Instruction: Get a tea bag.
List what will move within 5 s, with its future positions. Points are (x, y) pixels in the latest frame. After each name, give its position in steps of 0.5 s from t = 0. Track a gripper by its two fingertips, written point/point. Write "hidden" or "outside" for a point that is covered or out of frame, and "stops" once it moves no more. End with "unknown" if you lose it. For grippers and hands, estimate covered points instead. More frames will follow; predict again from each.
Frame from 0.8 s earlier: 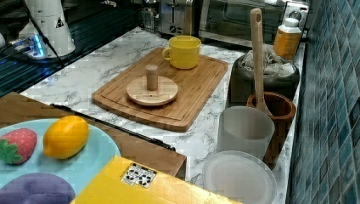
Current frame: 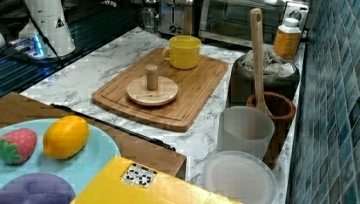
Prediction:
black robot gripper: outside outside outside (213, 23)/(250, 23) (238, 22)/(276, 21) (249, 28)/(286, 26) (250, 39)/(284, 37) (253, 48)/(282, 46) (264, 50)/(275, 49) outside outside

